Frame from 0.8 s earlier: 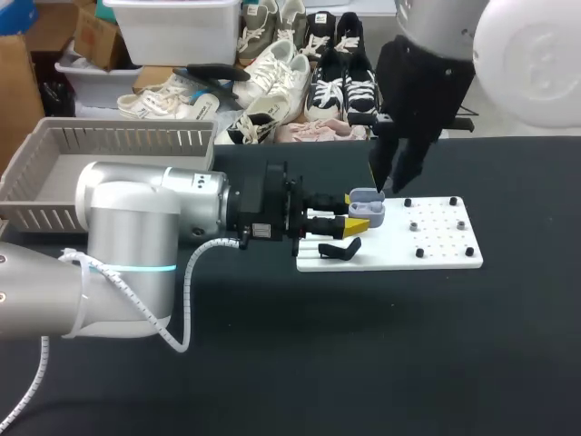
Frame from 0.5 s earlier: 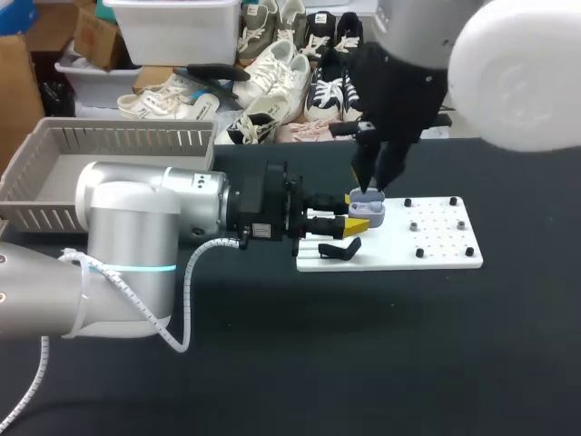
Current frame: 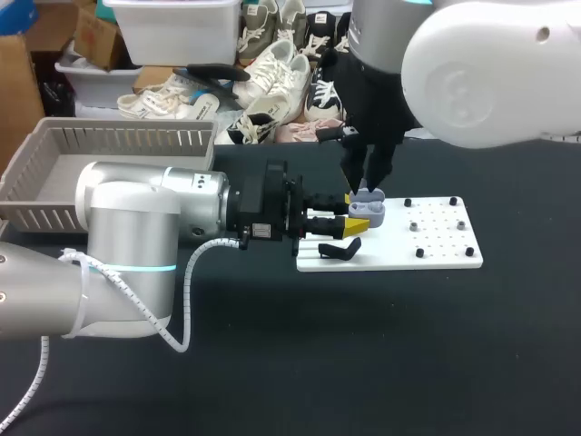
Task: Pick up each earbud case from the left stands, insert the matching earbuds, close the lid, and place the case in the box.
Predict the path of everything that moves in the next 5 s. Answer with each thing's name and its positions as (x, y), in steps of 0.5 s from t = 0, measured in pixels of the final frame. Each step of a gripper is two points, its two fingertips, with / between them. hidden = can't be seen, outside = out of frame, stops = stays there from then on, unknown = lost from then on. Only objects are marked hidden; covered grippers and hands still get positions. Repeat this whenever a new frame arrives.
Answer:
lavender earbud case: (367, 209) (367, 209) (367, 209) (367, 210) (367, 210) (367, 210) (368, 210) (368, 209) (366, 208) (360, 204) (354, 200)
robot's right gripper: (357, 189)/(367, 187) (357, 196)/(366, 194) (357, 198)/(366, 196) (358, 200)/(367, 198) (357, 202)/(367, 200) (357, 206)/(366, 204) (350, 208)/(371, 203) (348, 174)/(410, 170) (373, 175)/(433, 176) (373, 196)/(432, 196) (381, 179)/(442, 182)

